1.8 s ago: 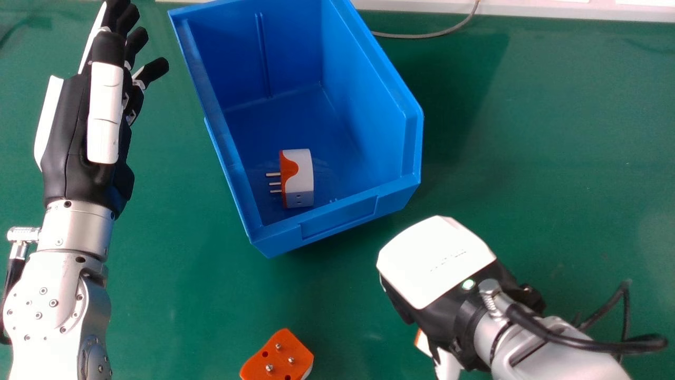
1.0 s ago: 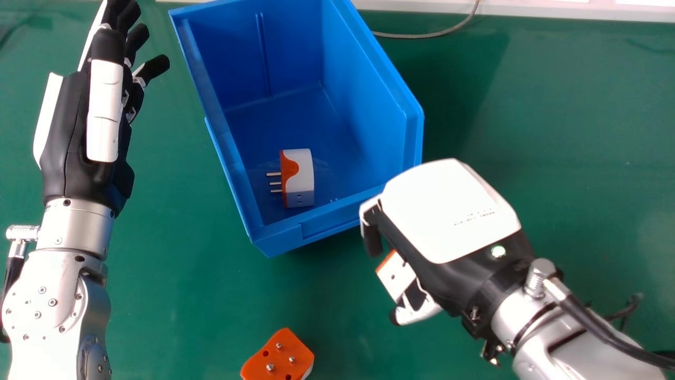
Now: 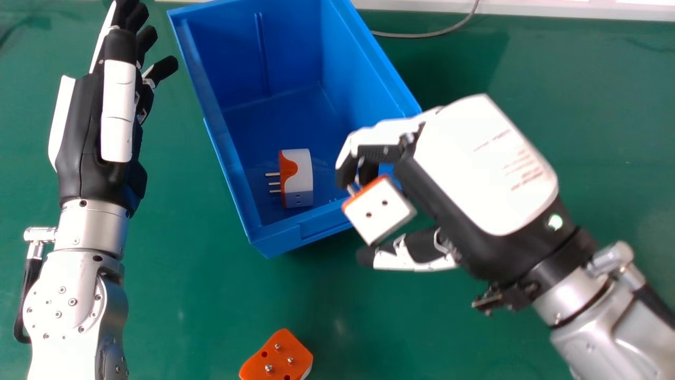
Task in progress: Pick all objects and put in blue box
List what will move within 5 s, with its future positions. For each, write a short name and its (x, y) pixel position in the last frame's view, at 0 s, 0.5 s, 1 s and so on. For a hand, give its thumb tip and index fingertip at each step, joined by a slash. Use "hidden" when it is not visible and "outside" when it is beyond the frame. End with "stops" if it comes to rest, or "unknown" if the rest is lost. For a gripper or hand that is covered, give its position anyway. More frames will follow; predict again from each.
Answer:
white and orange plug adapter: (378, 209) (354, 103) (327, 70) (328, 91) (334, 130) (340, 129) (339, 155) (348, 166) stops
right robot hand: (363, 257)/(345, 184) (337, 154)/(317, 74) (310, 117)/(291, 38) (313, 132)/(301, 63) (325, 168)/(306, 109) (334, 160)/(313, 99) (339, 162)/(308, 78) (329, 164)/(300, 44) (328, 150)/(308, 22) (327, 136)/(316, 0) (353, 220)/(272, 34)

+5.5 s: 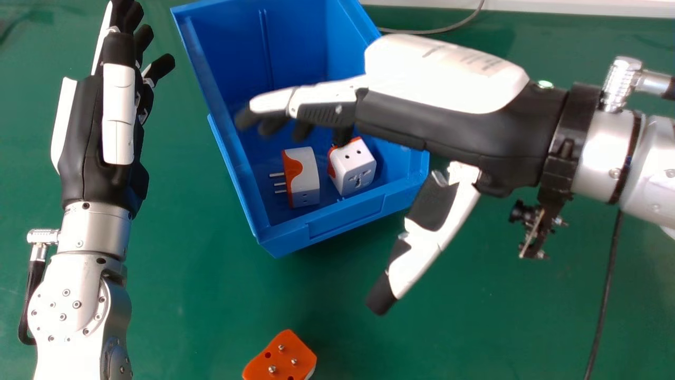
left robot hand: (119, 38)/(123, 0) (120, 38)/(124, 0) (121, 38)/(125, 0) (121, 38)/(126, 0) (121, 37)/(127, 0) (123, 35)/(127, 0) (124, 33)/(128, 0) (129, 32)/(130, 0) (129, 30)/(129, 0) stops
right robot hand: (376, 306)/(239, 120) (413, 343)/(270, 214) (413, 365)/(274, 266) (389, 376)/(262, 302) (363, 360)/(255, 292) (353, 363)/(240, 300) (347, 379)/(227, 328) (339, 379)/(221, 325) (337, 379)/(224, 333) (331, 379)/(227, 353) (318, 379)/(226, 369)

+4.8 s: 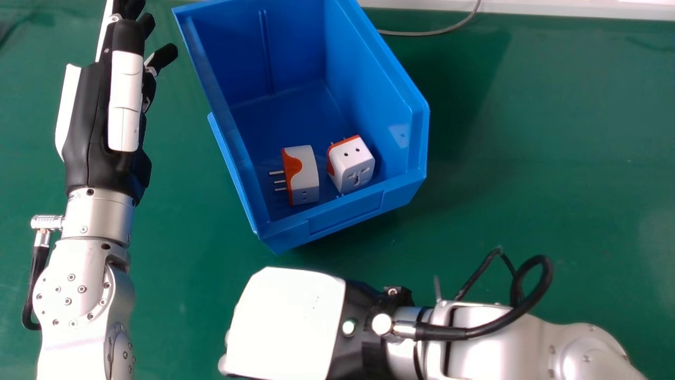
right robot hand: (322, 379)/(227, 373) (312, 379)/(225, 363) (310, 379)/(232, 354) (310, 379)/(236, 355) (308, 378)/(228, 344) (303, 373)/(227, 337) (304, 370)/(235, 339) (301, 370)/(234, 340) (302, 376)/(227, 344) (304, 378)/(219, 344) (297, 375)/(198, 334)

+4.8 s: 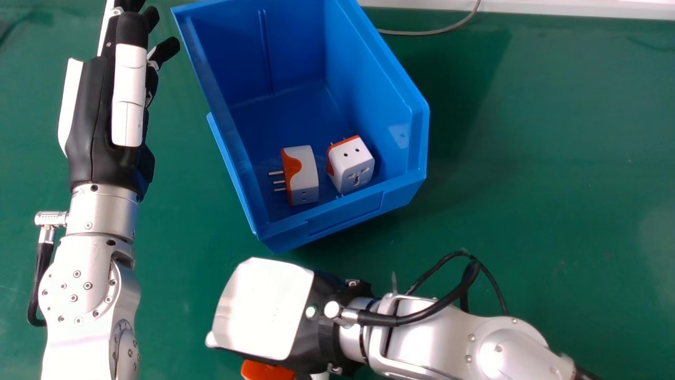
white and orange plug adapter: (271, 359) (271, 358) (269, 350) (269, 337) (271, 324) (282, 285) (311, 214) (348, 170) (347, 117) (327, 108) (312, 118)
right robot hand: (306, 379)/(214, 344) (298, 374)/(213, 334) (290, 374)/(227, 328) (282, 368)/(232, 317) (279, 360)/(235, 306) (285, 322)/(248, 261) (307, 249)/(280, 177) (340, 201)/(317, 127) (336, 146)/(323, 75) (316, 137)/(301, 74) (304, 147)/(283, 90)

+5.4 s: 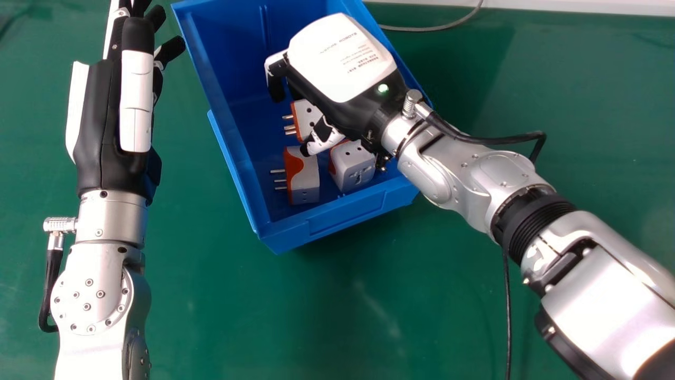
white and orange plug adapter: (350, 166) (365, 166) (368, 164) stops
white and orange plug adapter: (308, 121) (334, 122) (334, 119) stops
left robot hand: (138, 23)/(135, 0) (139, 26)/(137, 0) (142, 27)/(140, 0) (145, 27)/(142, 0) (149, 28)/(149, 0) (156, 34)/(151, 1) (159, 0)/(154, 0) (146, 3)/(146, 0) (142, 3)/(145, 0) (128, 4)/(132, 0) (129, 4)/(134, 0)
right robot hand: (304, 150)/(277, 97) (336, 145)/(298, 100) (324, 143)/(293, 50) (311, 141)/(287, 0) (354, 109)/(406, 0) (437, 114)/(496, 0) (461, 85)/(503, 0) (487, 57)/(522, 0) (521, 39)/(544, 0) (538, 34)/(558, 0) (537, 32)/(557, 0)

